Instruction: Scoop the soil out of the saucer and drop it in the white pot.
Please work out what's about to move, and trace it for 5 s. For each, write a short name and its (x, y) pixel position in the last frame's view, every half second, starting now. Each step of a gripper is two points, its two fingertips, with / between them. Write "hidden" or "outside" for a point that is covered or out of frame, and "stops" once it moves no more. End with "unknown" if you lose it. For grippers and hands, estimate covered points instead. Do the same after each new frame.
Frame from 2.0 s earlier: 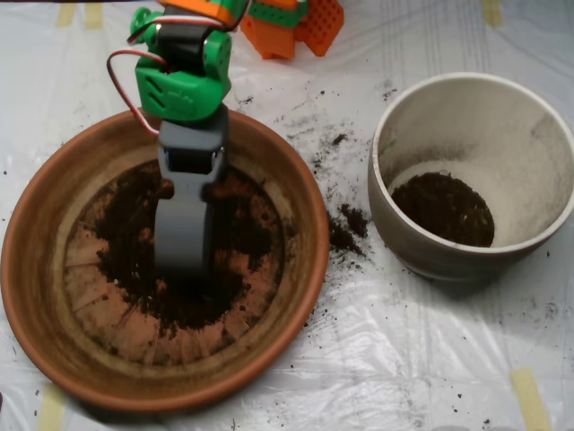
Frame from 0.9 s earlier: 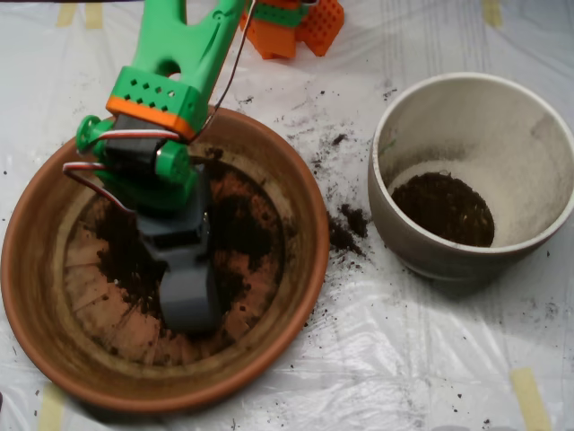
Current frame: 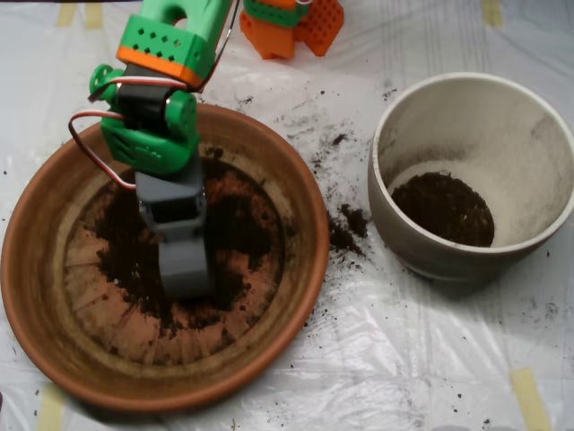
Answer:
gripper: (183, 230)/(187, 288) (185, 243)/(187, 266) (180, 262)/(181, 273) (137, 267)/(137, 268) (171, 221)/(170, 222) (296, 181)/(297, 181) (461, 114)/(463, 114) (437, 131)/(546, 162) (404, 115)/(473, 151) (209, 158)/(155, 214) (180, 187)/(119, 257)

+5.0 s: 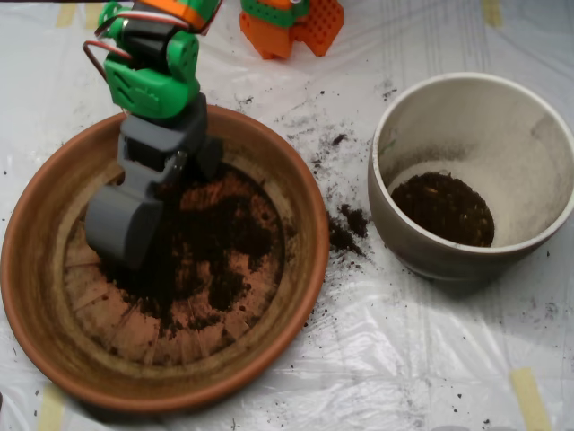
gripper: (180, 187)/(119, 257) (157, 220)/(103, 284) (143, 233)/(107, 282) (142, 228)/(129, 244) (120, 231)/(120, 231) (215, 149)/(215, 149) (380, 111)/(380, 111) (434, 128)/(495, 147) (435, 117)/(529, 150) (280, 139)/(265, 191) (213, 166)/(165, 236)

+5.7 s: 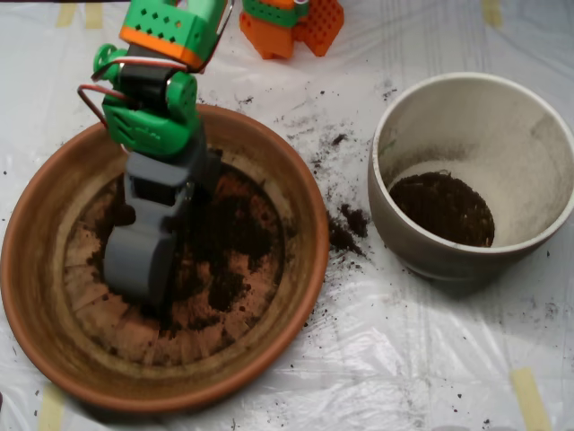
gripper: (183, 210)/(137, 294) (182, 234)/(157, 320) (174, 246)/(156, 309) (164, 260)/(157, 282) (163, 272)/(163, 272) (169, 225)/(169, 225) (287, 162)/(287, 162) (438, 100)/(455, 103) (415, 105)/(502, 135) (191, 177)/(126, 232) (140, 190)/(61, 239)

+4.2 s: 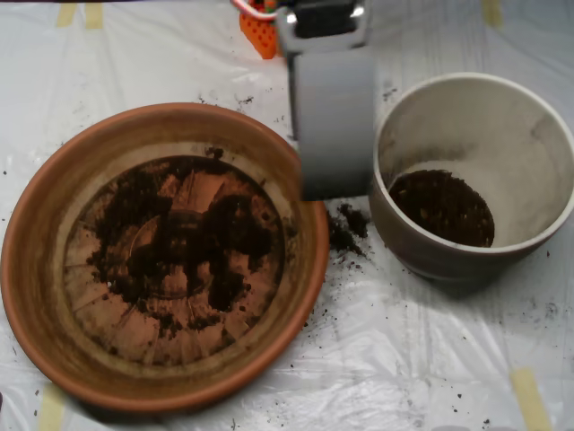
gripper: (330, 134)/(347, 184) (152, 192)/(73, 244) (142, 186)/(68, 233) (139, 194)/(83, 234) (107, 208)/(74, 230) (92, 229)/(83, 236) (99, 254)/(99, 254) (150, 209)/(150, 209) (304, 139)/(304, 139) (436, 138)/(448, 143) (417, 128)/(505, 177)

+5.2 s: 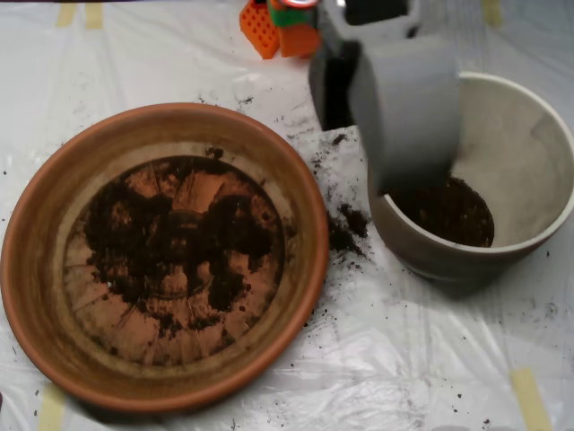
gripper: (352, 128)/(395, 177) (257, 167)/(268, 233) (227, 194)/(238, 256) (235, 209)/(254, 272) (251, 241)/(261, 270) (258, 243)/(259, 246) (237, 224)/(237, 226) (282, 150)/(283, 151) (411, 116)/(413, 116) (444, 138)/(520, 172) (323, 136)/(346, 198)

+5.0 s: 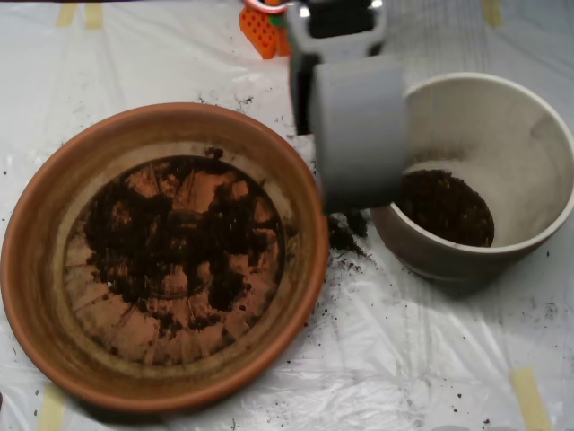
gripper: (323, 136)/(346, 198) (227, 173)/(205, 243) (227, 204)/(212, 275) (226, 212)/(210, 281) (220, 223)/(216, 240) (212, 238)/(213, 253) (161, 256)/(161, 256) (208, 215)/(208, 215) (325, 137)/(325, 137) (454, 121)/(488, 126) (398, 143)/(442, 174)

